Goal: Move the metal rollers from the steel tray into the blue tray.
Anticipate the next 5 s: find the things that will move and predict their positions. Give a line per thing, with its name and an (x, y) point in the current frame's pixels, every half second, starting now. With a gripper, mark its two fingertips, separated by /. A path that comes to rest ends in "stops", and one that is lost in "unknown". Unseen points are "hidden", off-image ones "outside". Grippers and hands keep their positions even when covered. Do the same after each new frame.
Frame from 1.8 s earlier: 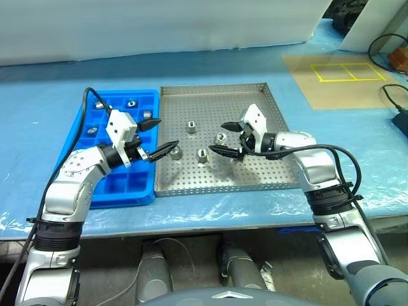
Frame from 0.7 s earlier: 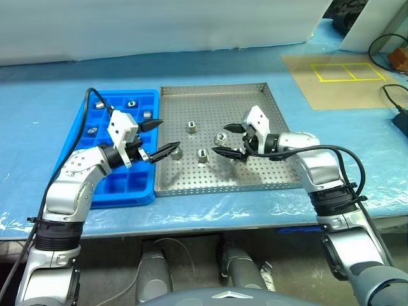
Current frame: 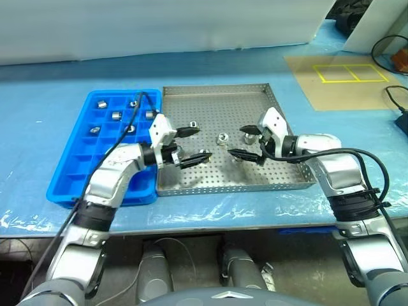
metal roller: (204, 156) (198, 156) (198, 157) (198, 158) (199, 158) (198, 160) (196, 160) (193, 158) (185, 151) (129, 140) (85, 151)
metal roller: (178, 152) (171, 154) (172, 155) hidden hidden hidden hidden hidden (173, 154) (178, 153) (198, 152)
metal roller: (193, 127) (186, 128) (186, 130) (186, 131) (185, 131) (184, 131) (184, 131) (185, 131) (185, 131) (191, 130) (212, 129)
metal roller: (222, 139) (215, 139) (215, 140) (215, 141) (214, 141) (213, 141) (213, 141) (214, 141) (214, 141) hidden hidden
left gripper: (200, 130)/(212, 154) (200, 138)/(208, 159) (199, 143)/(206, 164) (199, 148)/(205, 167) (202, 151)/(207, 167) (203, 152)/(207, 166) (201, 152)/(204, 165) (199, 150)/(201, 164) (192, 143)/(194, 159) (134, 131)/(140, 146) (86, 142)/(98, 152)
right gripper: (239, 129)/(228, 150) (253, 137)/(237, 157) (257, 137)/(239, 156) (255, 138)/(238, 156) (254, 138)/(237, 156) (252, 136)/(235, 154) (249, 134)/(232, 153) (246, 133)/(229, 152) (236, 132)/(220, 152) (172, 122)/(166, 149) (154, 135)/(153, 164)

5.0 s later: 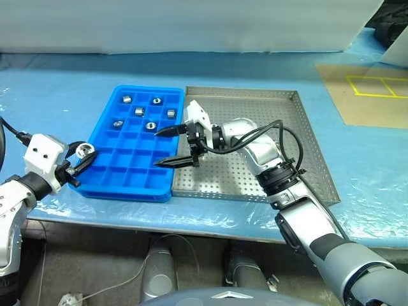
metal roller: (85, 151) (92, 153) (99, 154) (91, 160) (84, 166) (76, 173) hidden hidden hidden hidden hidden
metal roller: (198, 152) (198, 152) (198, 152) (190, 151) (183, 151) (175, 152) stops
metal roller: (212, 129) (212, 129) hidden hidden hidden (187, 129) stops
left gripper: (86, 142)/(98, 152) (90, 145)/(104, 153) (94, 148)/(110, 154) (114, 134)/(129, 142) (134, 121)/(147, 131) (140, 127)/(152, 140) (164, 124)/(173, 140) (176, 132)/(180, 149) (181, 141)/(181, 159) (181, 142)/(178, 160) (180, 142)/(179, 162)
right gripper: (154, 135)/(153, 164) (157, 134)/(156, 163) (161, 134)/(159, 162) (182, 129)/(176, 154) (204, 123)/(193, 146) (227, 121)/(211, 140) (224, 119)/(208, 138) (222, 122)/(205, 140) (222, 126)/(206, 143) (224, 128)/(207, 144) (223, 132)/(206, 151)

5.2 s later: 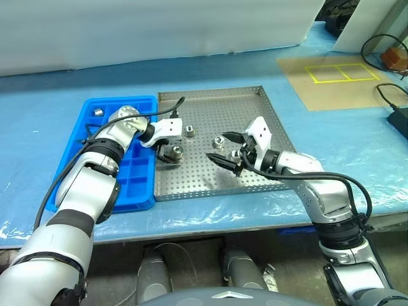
metal roller: (177, 152) (173, 155) (168, 156) (166, 155) (166, 155) (165, 156) (163, 158) (162, 156) (140, 148) (118, 140) (103, 135)
metal roller: (189, 131) (188, 131) (184, 132) (183, 131) (185, 131) (185, 131) (184, 131) (183, 131) (191, 130) (199, 129) (207, 129)
left gripper: (179, 143)/(179, 163) (183, 152)/(182, 166) (177, 149)/(175, 165) (171, 136)/(169, 158) (171, 140)/(168, 160) (173, 149)/(169, 168) (171, 150)/(166, 166) (171, 150)/(165, 163) (146, 141)/(145, 152) (120, 132)/(125, 141) (103, 127)/(112, 135)
right gripper: (222, 134)/(206, 154) (223, 135)/(206, 155) (222, 135)/(206, 155) (220, 136)/(204, 156) (218, 138)/(201, 158) (217, 140)/(200, 159) (216, 140)/(200, 160) (216, 140)/(200, 160) (199, 138)/(187, 160) (181, 136)/(175, 161) (170, 134)/(166, 161)

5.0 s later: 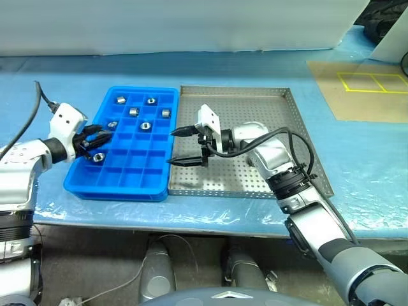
metal roller: (99, 157) (96, 159) (98, 158) (98, 158) (86, 166) (80, 170) (80, 171) (78, 173) (75, 176) (73, 178) (69, 182)
metal roller: (103, 135) (116, 142) (119, 144) (120, 144) hidden hidden (101, 154) (99, 156) (97, 158) (95, 160) (90, 163)
metal roller: (207, 129) (204, 129) (206, 129) (206, 128) (195, 128) (190, 129) (192, 130) (190, 130) (188, 130) (192, 129) (193, 129)
metal roller: hidden hidden hidden hidden (220, 139) (220, 139) (219, 140) (217, 140) (215, 140) (214, 139) (212, 139)
left gripper: (103, 127)/(112, 135) (115, 135)/(125, 142) (113, 130)/(128, 143) (149, 91)/(158, 107) (176, 104)/(182, 121) (187, 117)/(189, 133) (187, 120)/(189, 133) (187, 122)/(192, 136) (185, 124)/(190, 136) (187, 127)/(189, 136) (186, 128)/(188, 135)
right gripper: (170, 134)/(166, 161) (177, 135)/(172, 161) (178, 135)/(173, 161) (196, 126)/(187, 150) (218, 123)/(204, 145) (231, 124)/(213, 145) (233, 132)/(214, 152) (235, 136)/(216, 156) (237, 138)/(219, 157) (236, 138)/(217, 157) (233, 136)/(214, 156)

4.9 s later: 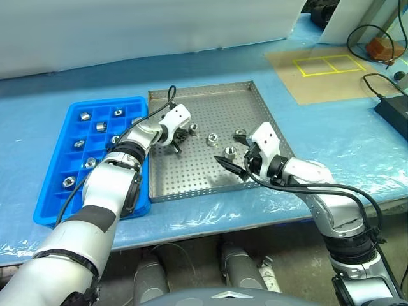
metal roller: (69, 182) (68, 182) (67, 183) (66, 184) (65, 185) (61, 188) (55, 193) (54, 194) (54, 194) hidden (99, 157)
metal roller: (91, 163) (90, 164) (89, 164) (88, 165) (87, 165) (83, 168) (76, 172) (75, 173) hidden (93, 160) (116, 147)
metal roller: (193, 129) (193, 129) (193, 128) (192, 127) (190, 125) (186, 125) (182, 126) (181, 126) (179, 107) (144, 87) (105, 122)
metal roller: (212, 139) (212, 139) (211, 139) (210, 139) (209, 139) (206, 139) (200, 139) (199, 139) (199, 139) (212, 138) hidden
left gripper: (186, 129)/(187, 135) (186, 124)/(191, 136) (186, 121)/(193, 137) (187, 120)/(194, 135) (188, 119)/(196, 133) (186, 119)/(196, 131) (182, 121)/(190, 128) (181, 121)/(189, 128) (177, 102)/(188, 110) (143, 81)/(155, 92) (103, 116)/(117, 126)
right gripper: (233, 136)/(214, 156) (232, 136)/(214, 156) (232, 137)/(214, 157) (233, 139)/(214, 159) (233, 141)/(214, 161) (233, 143)/(214, 163) (233, 143)/(215, 163) (233, 142)/(214, 163) (227, 136)/(209, 157) (202, 121)/(189, 145) (164, 127)/(159, 155)

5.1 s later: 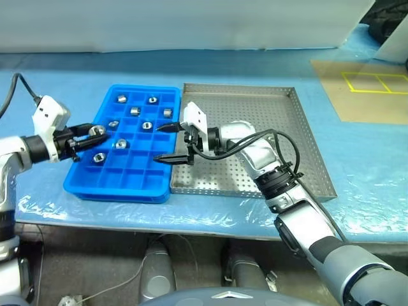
metal roller: (99, 157) (103, 153) (99, 156) (102, 154) (94, 159) (75, 172) (58, 187) (41, 203) (41, 204) (38, 207) (34, 212)
metal roller: (121, 144) (125, 140) (121, 142) (123, 141) (115, 145) (96, 155) (80, 168) (63, 180) (62, 180) (59, 184) (55, 187)
metal roller: (97, 132) (92, 168) (110, 168) (115, 174) (115, 173) hidden (78, 203) (62, 219) (62, 219) (59, 222) (56, 227)
metal roller: hidden hidden hidden hidden hidden (216, 138) (202, 138) (188, 140) (188, 138) (184, 138) (181, 138)
left gripper: (94, 126)/(109, 136) (90, 162)/(105, 170) (108, 162)/(120, 170) (112, 124)/(129, 140) (143, 88)/(156, 107) (207, 112)/(214, 131) (209, 119)/(214, 137) (203, 121)/(208, 137) (193, 132)/(201, 143) (188, 134)/(196, 141) (187, 131)/(193, 140)
right gripper: (156, 129)/(153, 158) (150, 136)/(149, 165) (158, 133)/(155, 161) (172, 127)/(166, 154) (211, 121)/(199, 144) (258, 124)/(238, 144) (276, 138)/(252, 156) (279, 141)/(255, 157) (277, 142)/(253, 157) (277, 142)/(253, 157) (267, 141)/(245, 158)

